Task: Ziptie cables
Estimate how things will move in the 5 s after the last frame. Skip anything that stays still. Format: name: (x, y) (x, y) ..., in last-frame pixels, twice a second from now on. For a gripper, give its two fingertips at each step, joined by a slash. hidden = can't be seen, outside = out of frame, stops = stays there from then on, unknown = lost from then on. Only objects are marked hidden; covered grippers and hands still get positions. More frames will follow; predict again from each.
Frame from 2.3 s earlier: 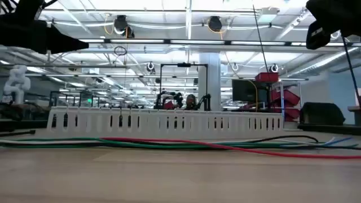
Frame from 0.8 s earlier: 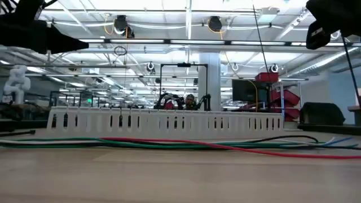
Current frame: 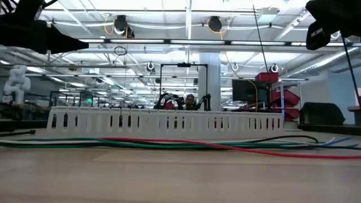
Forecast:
left gripper: (89, 45)/(89, 46) (89, 45)/(89, 46) (89, 45)/(89, 46) (89, 45)/(89, 46) (89, 45)/(89, 46) (88, 44)/(88, 45) (87, 35)/(89, 43) (85, 21)/(90, 39) (87, 11)/(93, 27) (105, 12)/(111, 33) (126, 27)/(134, 52)
right gripper: (306, 5)/(309, 7) (306, 5)/(309, 7) (306, 5)/(309, 7) (306, 5)/(308, 7) (305, 4)/(308, 6) (304, 4)/(306, 5) (289, 24)/(291, 26) (275, 42)/(277, 43) (265, 48)/(266, 49) (240, 51)/(242, 52) (215, 58)/(216, 59)

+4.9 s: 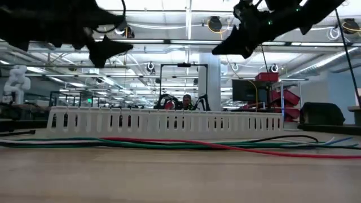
white slotted cable duct: (165, 123) (165, 123) (165, 123) (167, 123) (171, 123) stops
black zip tie: (8, 134) (8, 134) (8, 134) (8, 134) (8, 134) (8, 134) (8, 134) (8, 134) (7, 134) (14, 134) (40, 107)
left gripper: (125, 19)/(133, 46) (129, 63)/(135, 76) (134, 107)/(137, 106) (111, 134)/(118, 131) (105, 131)/(111, 126) (72, 119)/(79, 117) (45, 110)/(51, 110) (11, 127)/(21, 123) (14, 136)/(21, 133) (24, 135)/(29, 134) (62, 88)/(66, 87)
right gripper: (212, 52)/(214, 52) (225, 84)/(225, 83) (237, 116)/(235, 113) (225, 133)/(222, 131) (208, 120)/(206, 119) (195, 99)/(193, 97) (162, 88)/(159, 85) (141, 96)/(138, 93) (141, 98)/(137, 95) (140, 98)/(137, 95) (160, 104)/(157, 101)

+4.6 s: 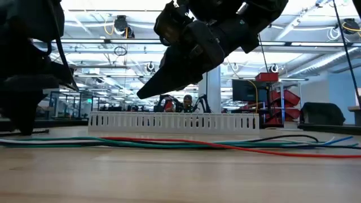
multicolored cable bundle: (172, 144) (172, 144) (172, 144) (172, 144) (171, 145) (168, 147) (166, 148) (164, 149) stops
black zip tie: (16, 134) (47, 100) (77, 67) (85, 79) (83, 100) (68, 114) (69, 122) (68, 131) (70, 134) stops
left gripper: (25, 135)/(30, 134) (71, 76)/(75, 75) (116, 17)/(119, 17) (117, 30)/(119, 30) (105, 59)/(107, 58) (95, 76)/(96, 75) (96, 85)/(97, 84) (94, 99)/(96, 98) (98, 99)/(100, 98) stops
right gripper: (140, 98)/(137, 95) (165, 105)/(162, 103) (189, 112)/(186, 111) (197, 107)/(195, 106) (196, 100)/(193, 99) (171, 95)/(166, 92) (168, 88)/(154, 87) (197, 95)/(180, 98) (185, 109)/(167, 106) (177, 140)/(155, 131) (173, 155)/(154, 145)

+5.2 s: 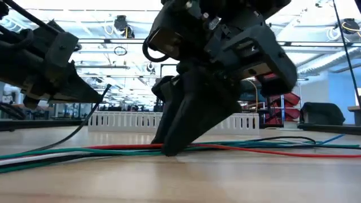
multicolored cable bundle: (164, 150) (165, 145) (173, 124) (178, 104) (192, 88) (222, 78) (213, 97) (201, 127) (196, 137) (194, 139) (193, 139)
black zip tie: (71, 136) (74, 138) (84, 139) (94, 138) (101, 137) (102, 138) (114, 138) (119, 136) stops
left gripper: (100, 100)/(102, 99) (103, 105)/(105, 103) (106, 111)/(107, 109) (107, 116)/(109, 114) (108, 120)/(110, 119) (109, 125)/(111, 124) (119, 126)/(121, 124) (125, 121)/(127, 120) (126, 122)/(127, 120) stops
right gripper: (169, 153)/(155, 145) (169, 142)/(164, 137) (184, 98)/(180, 95) (175, 46)/(171, 43) (175, 11)/(170, 9) (187, 2)/(182, 2) (205, 13)/(200, 10) (169, 85)/(166, 82) (212, 114)/(206, 109) (189, 104)/(183, 100) (163, 122)/(159, 119)

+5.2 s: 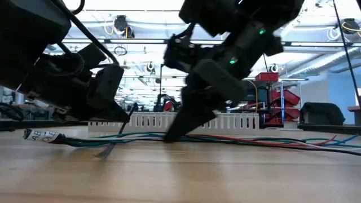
multicolored cable bundle: (193, 139) (193, 139) (214, 139) (222, 139) (212, 140) (197, 141) (186, 142) (183, 143) (183, 144) stops
black zip tie: (119, 135) (119, 136) (135, 143) (145, 148) (137, 143) (124, 134) (126, 152) (170, 159) (213, 162) (236, 164) (247, 166)
left gripper: (127, 120)/(130, 118) (128, 121)/(130, 119) (128, 122)/(129, 121) (128, 123)/(130, 122) (130, 119)/(132, 117) (134, 111)/(136, 109) (147, 113)/(149, 111) (169, 112)/(171, 109) (196, 113)/(198, 111) (221, 121)/(223, 117) (233, 124)/(234, 121)
right gripper: (168, 141)/(164, 138) (262, 145)/(258, 140) (283, 119)/(278, 115) (217, 113)/(212, 109) (189, 109)/(185, 106) (210, 90)/(205, 87) (245, 112)/(230, 108) (291, 120)/(266, 114) outside outside outside

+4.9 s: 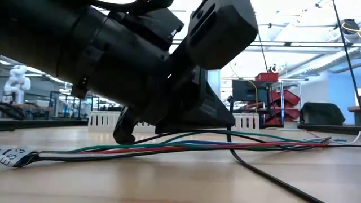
multicolored cable bundle: (183, 145) (183, 147) (182, 143) (181, 145) (181, 146) (181, 147) (181, 148) (181, 148) (179, 151) (175, 153) (172, 153)
black zip tie: (246, 165) (249, 167) (248, 167) (247, 169) (245, 170) (242, 168) (241, 170) (240, 171) (219, 169) (178, 159) (137, 147)
left gripper: (232, 123)/(234, 120) (235, 129)/(237, 125) (230, 121)/(231, 118) (229, 122)/(231, 119) (228, 124)/(230, 120) (227, 124)/(229, 120) (220, 115)/(223, 111) (214, 105)/(217, 101) (203, 86)/(207, 82) (187, 72)/(191, 66) (173, 67)/(177, 60)
right gripper: outside outside outside outside outside outside outside (317, 97)/(310, 90) (285, 78)/(278, 70) (263, 79)/(256, 72) (257, 97)/(252, 92)

